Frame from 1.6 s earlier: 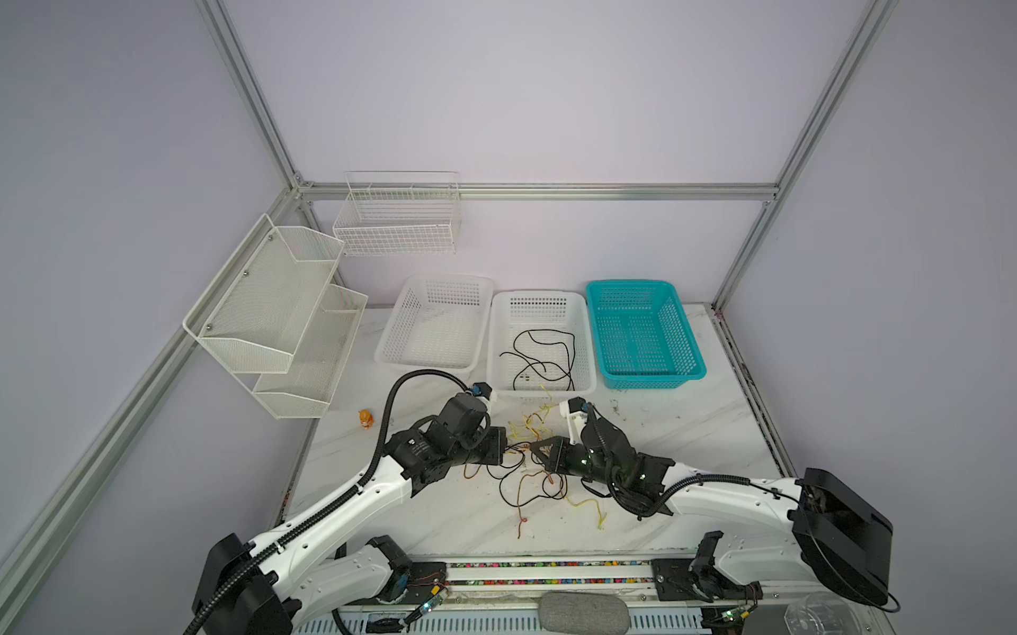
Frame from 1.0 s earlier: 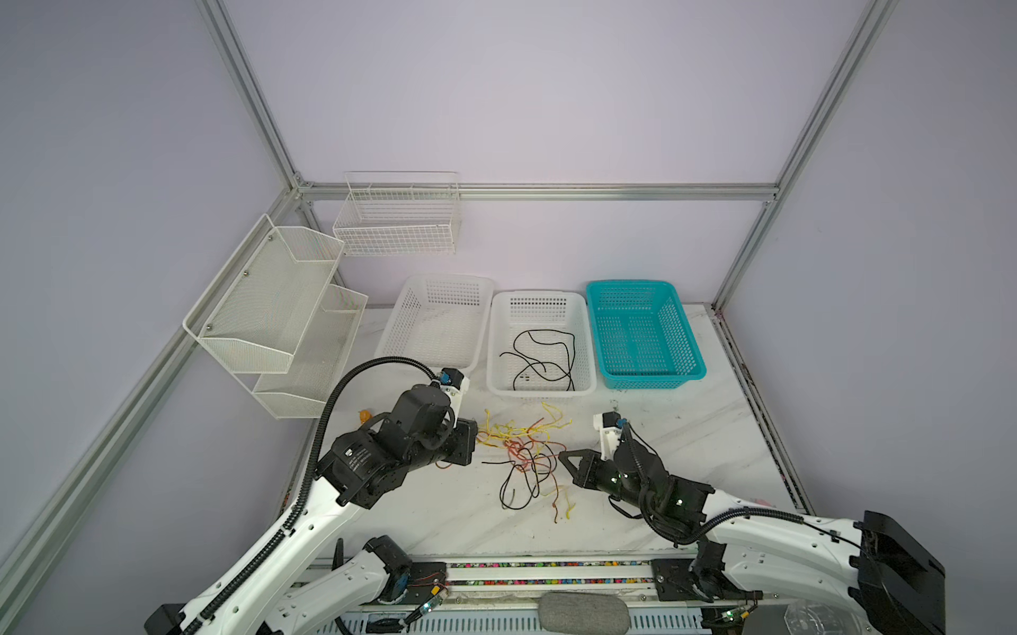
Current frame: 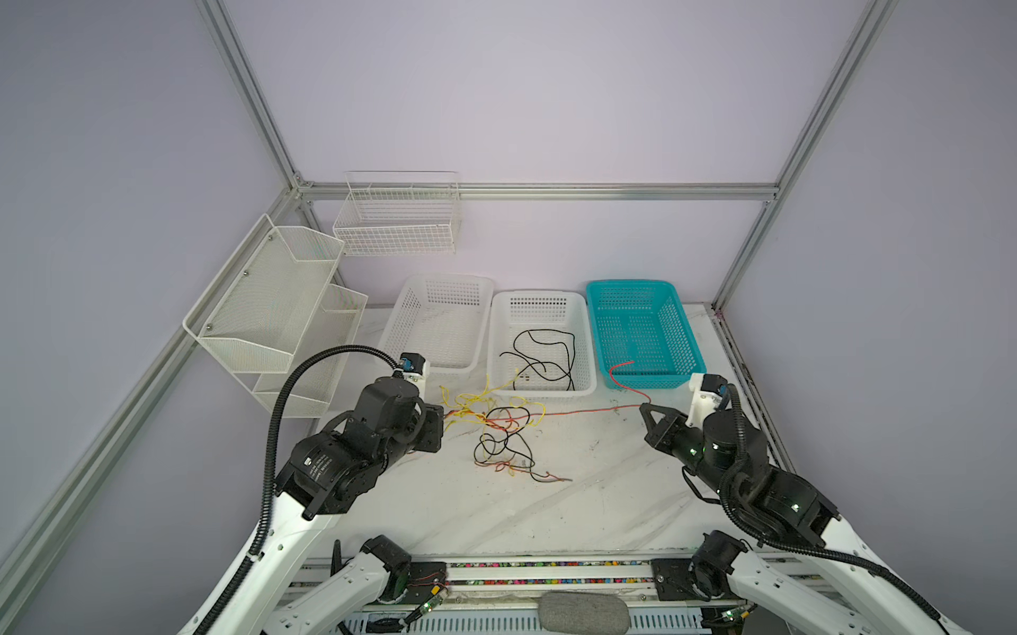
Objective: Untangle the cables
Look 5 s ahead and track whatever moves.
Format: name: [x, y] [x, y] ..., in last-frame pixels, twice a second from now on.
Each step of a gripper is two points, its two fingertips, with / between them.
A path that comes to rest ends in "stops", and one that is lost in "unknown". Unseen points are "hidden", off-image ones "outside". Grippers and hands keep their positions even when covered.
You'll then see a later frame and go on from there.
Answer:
black cable: [508, 443] [527, 446] [540, 455] [536, 473] [521, 467] [504, 458] [517, 464] [517, 464] [520, 461] [528, 453] [538, 451]
short red cable: [594, 403] [587, 416] [576, 431] [561, 441] [569, 432] [562, 434] [524, 451] [522, 450] [522, 445] [556, 437] [576, 440]
long red cable: [501, 435] [518, 458] [533, 477] [526, 478] [493, 472] [468, 472] [474, 473] stops
yellow cable: [483, 402] [489, 412] [498, 421] [501, 421] [475, 419] [468, 412] [490, 406] [511, 393] [512, 389] [501, 395] [486, 385]
yellow cable: [493, 414] [501, 430] [512, 444] [515, 449] [500, 452] [503, 459] [534, 471] [536, 474] [537, 473] stops
yellow cable: [502, 440] [512, 448] [521, 455] [519, 460] [490, 471] [454, 486] [445, 487] stops
robot's left gripper: [433, 410]/[435, 410] [444, 417]/[446, 417] [470, 433]/[471, 433] [470, 431]/[471, 431] [430, 428]/[431, 429] [429, 431]/[430, 432] [466, 415]/[467, 415] [479, 410]/[480, 410] [481, 408]/[482, 408] [467, 415]/[468, 415] [446, 407]/[447, 407]
robot's right gripper: [645, 405]/[645, 406] [673, 383]/[674, 383] [601, 422]/[602, 422] [588, 438]/[588, 438] [625, 429]/[626, 429] [634, 422]/[635, 422] [589, 414]/[600, 414] [521, 450]/[530, 440] [514, 445]/[515, 444] [549, 434]/[550, 433] [585, 428]/[586, 427]

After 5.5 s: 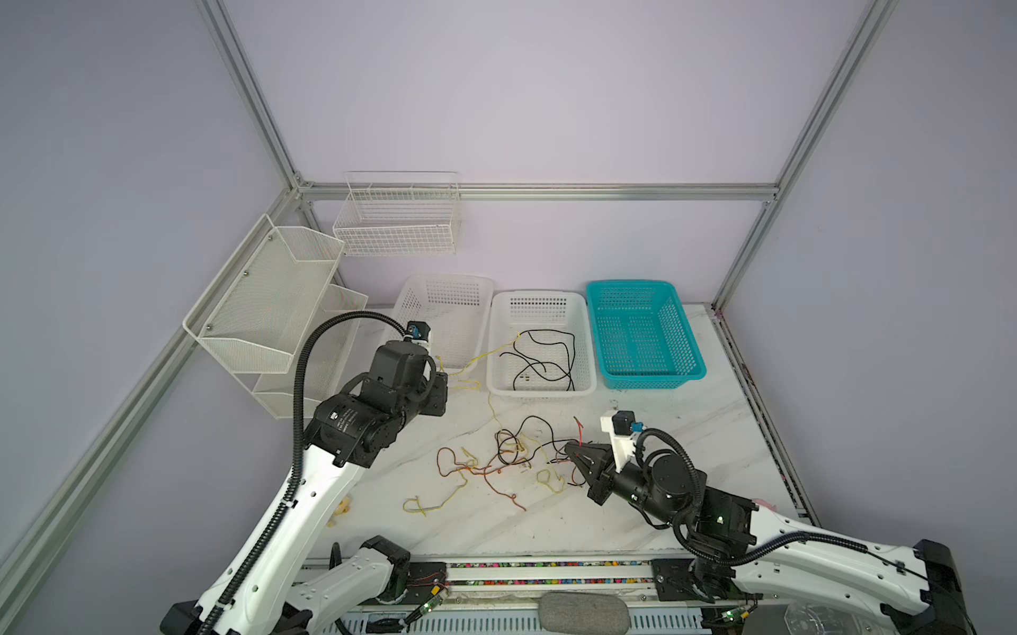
short red cable: [567, 448] [570, 453] [581, 453] [583, 445] [583, 443] [583, 444] [583, 449] [583, 451] [592, 452] stops
yellow cable: [472, 367] [451, 335] [436, 339] stops
yellow cable: [543, 470] [545, 458] [544, 467] [549, 469] [545, 467] [540, 467] [540, 461] [535, 455] [535, 459] [532, 465] [524, 461]
robot's left gripper: [433, 379]/[434, 379] [419, 338]/[421, 338] [414, 338]/[438, 336] [439, 363]/[471, 355] [497, 425]/[526, 429] [509, 453]/[534, 462] [512, 451]/[533, 459] [528, 435]/[538, 439] [532, 433]/[534, 434] [519, 443]/[541, 452] [523, 453]/[543, 461]
robot's right gripper: [566, 447]/[567, 446] [563, 449]/[564, 448] [580, 445]/[581, 444] [585, 431]/[585, 430] [583, 429]/[584, 428] [583, 436]/[584, 434] [583, 442]/[583, 441] [583, 446]/[583, 444] [602, 442]/[602, 441] stops

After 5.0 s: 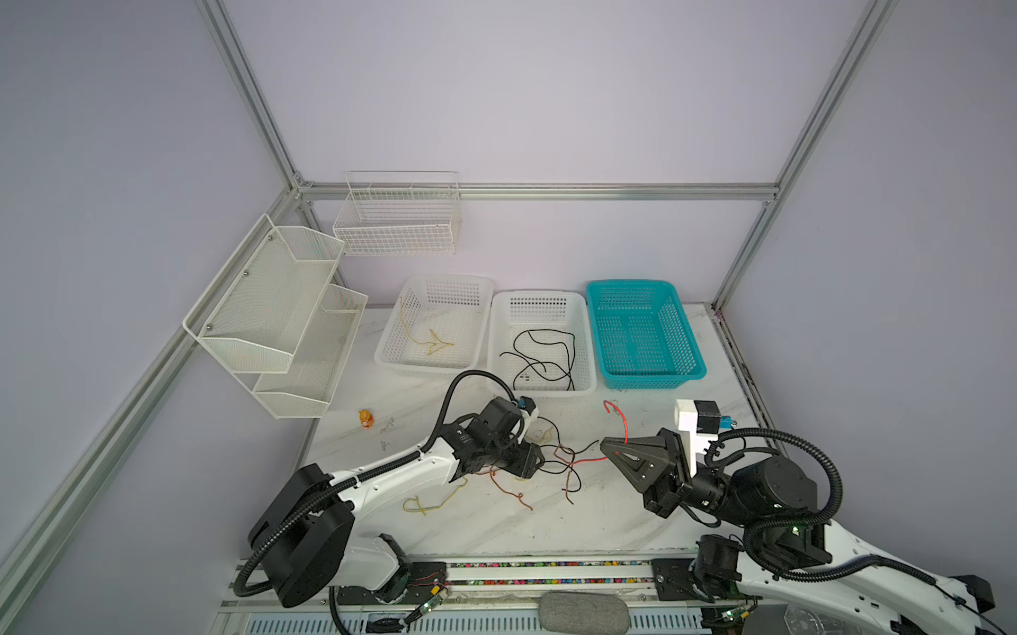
black cable: [553, 454] [553, 444] [545, 437] [533, 429] [505, 403] [508, 379] [510, 381] [504, 390] [506, 401] stops
short red cable: [596, 454] [593, 457] [598, 448] [595, 439] [600, 434] [587, 451] [569, 445] [626, 366] [646, 329] [638, 347] [631, 344]
yellow cable: [524, 460] [524, 464] [519, 457] [511, 458] [490, 448] [500, 445] [502, 437] [500, 439] [496, 445] stops
robot's left gripper: [524, 454]/[543, 462] [536, 441]/[546, 445] [535, 439]/[536, 439] [513, 424]/[514, 424] [498, 378]/[499, 378] [505, 335]/[506, 336] [511, 337]/[513, 337] [494, 350]/[495, 351] [496, 373]/[497, 373] [497, 382]/[498, 382] [504, 383]/[505, 383]
robot's right gripper: [600, 446]/[600, 445] [595, 453]/[595, 452] [602, 449]/[602, 447] [611, 433]/[611, 432] [602, 438]/[603, 438] [580, 451]/[581, 451] [568, 437]/[569, 436] [626, 357]/[628, 357] [652, 280]/[654, 280] [652, 285]/[653, 286] [639, 301]/[644, 305]

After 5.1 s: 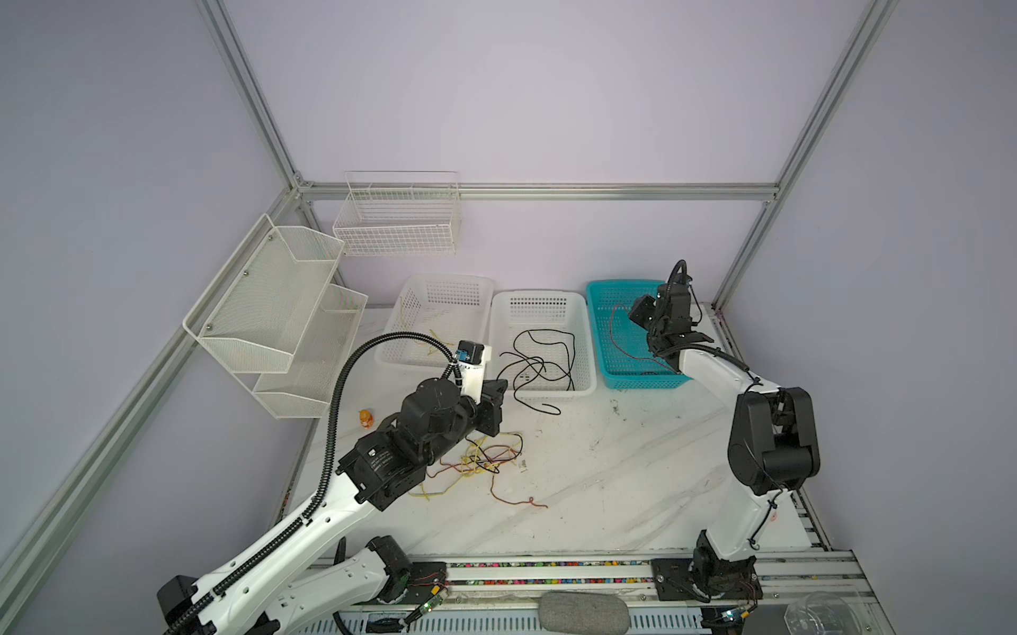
black cable: [510, 408] [514, 401] [516, 391] [517, 386] [518, 386] [518, 386] [518, 386] [513, 380] [509, 379] [512, 377] [524, 368]
yellow cable: [494, 452] [494, 450] [499, 446] [503, 443] [504, 441] [503, 441] [502, 440] [498, 434] [499, 431] [507, 430] [519, 426]
robot's left gripper: [506, 383]/[507, 383] [510, 380]/[511, 380] [509, 373]/[510, 373] [519, 364]/[520, 364] [520, 364]/[521, 364] [522, 363]/[524, 363] [523, 363]/[524, 363] [514, 358]/[515, 358] [504, 360]/[505, 360] [507, 352]/[508, 352] [516, 351]/[517, 351]
robot's right gripper: [637, 299]/[646, 305] [612, 302]/[622, 307] [570, 413]/[573, 404] [535, 458]/[539, 451] [524, 451]/[530, 449] [522, 447]/[528, 443] [517, 445]/[522, 442] [511, 456]/[516, 452] [521, 453]/[521, 452] [519, 462]/[529, 453] [503, 439]/[514, 428]

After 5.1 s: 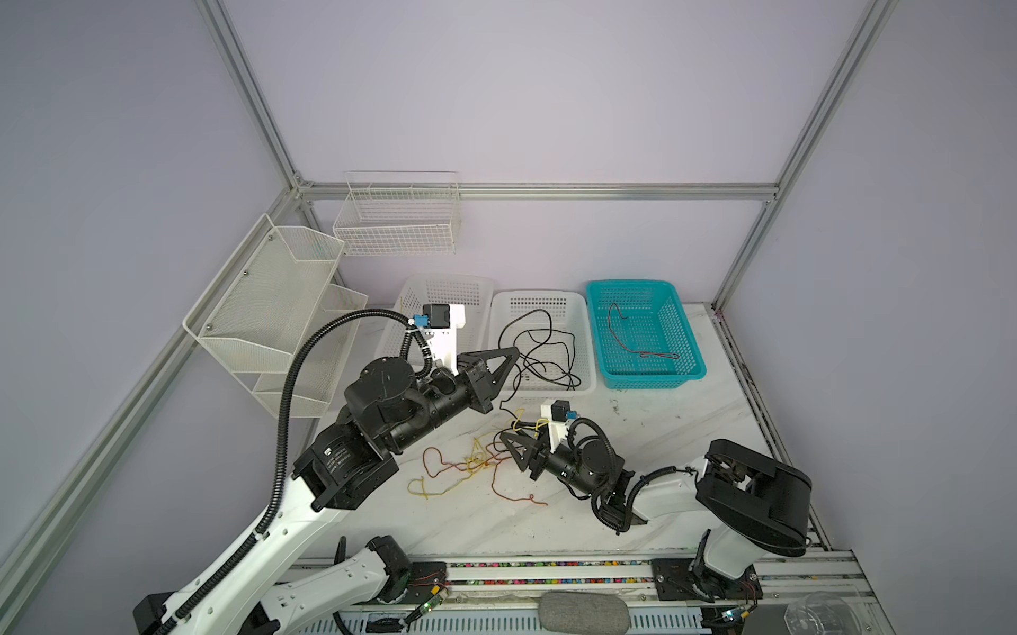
black cable: [526, 367] [526, 366] [513, 373] [501, 388] [521, 419] [548, 462] [556, 465] [550, 468] [545, 471] [557, 489] [550, 510]
long red cable: [483, 467] [483, 467] [498, 464] [525, 458] [540, 457] [551, 459] stops
yellow cable: [521, 425] [522, 425] [540, 417] [573, 415] [581, 417] [582, 418] [575, 416] [578, 418] [581, 419] [571, 425] [558, 414]
yellow cable: [450, 473] [450, 473] [463, 469] [489, 461] [502, 459] stops
robot's left gripper: [518, 352]/[519, 352] [519, 351]/[520, 351] [495, 358]/[495, 358] [433, 360]/[434, 360] [447, 364]/[468, 368] [498, 378]/[529, 386] [541, 408]/[565, 418] [561, 413]/[573, 417] [568, 415]/[578, 419] [575, 420]/[577, 421] [567, 423]/[568, 423]
robot's right gripper: [501, 437]/[511, 426] [494, 433]/[504, 424] [525, 413]/[526, 413] [580, 406]/[581, 406] [590, 408]/[591, 408] [583, 401]/[584, 401] [575, 398]/[576, 397] [568, 401]/[569, 401] [569, 396]/[570, 396] [562, 405]/[563, 404] [570, 413]/[572, 412]

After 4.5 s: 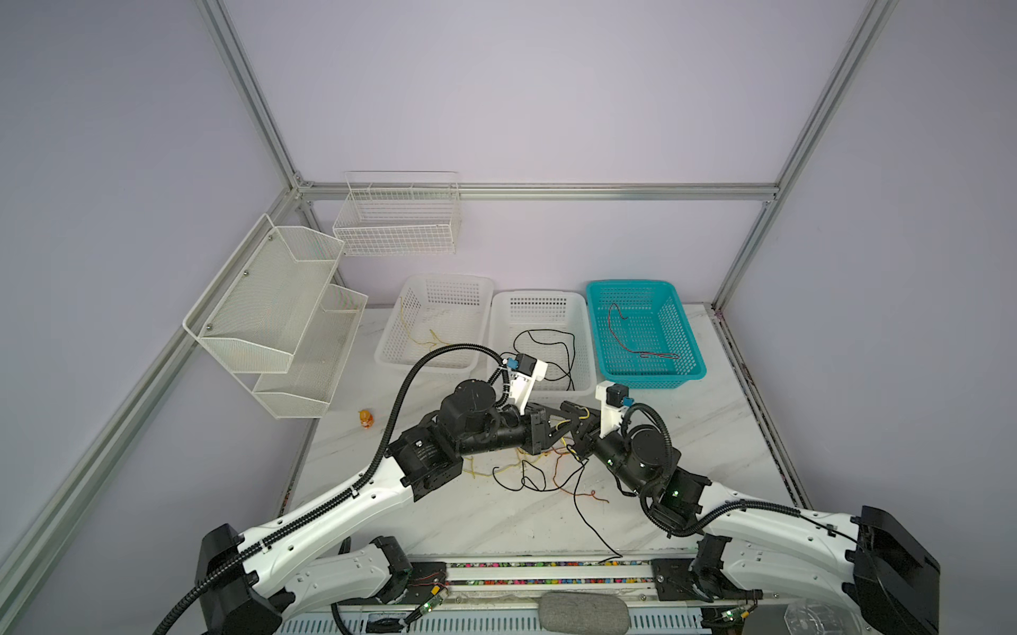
black cable: [558, 487] [551, 509] [545, 527] stops
yellow cable: [572, 425] [559, 414] [550, 399] [556, 362] [549, 359] [547, 352] [548, 350] [549, 348] [550, 347] [553, 352] [556, 353]
robot's left gripper: [574, 419]/[578, 421] [568, 423]/[569, 424] [552, 375]/[553, 375] [540, 326]/[541, 326] stops
robot's right gripper: [562, 405]/[563, 405] [569, 413]/[571, 412] [568, 415]/[581, 408] [572, 411]/[594, 401] [562, 400]/[587, 391] [548, 393]/[572, 382] [553, 382]/[577, 374] [570, 386]/[591, 377] [562, 399]/[585, 393] [558, 397]/[581, 391] [569, 388]/[570, 388]

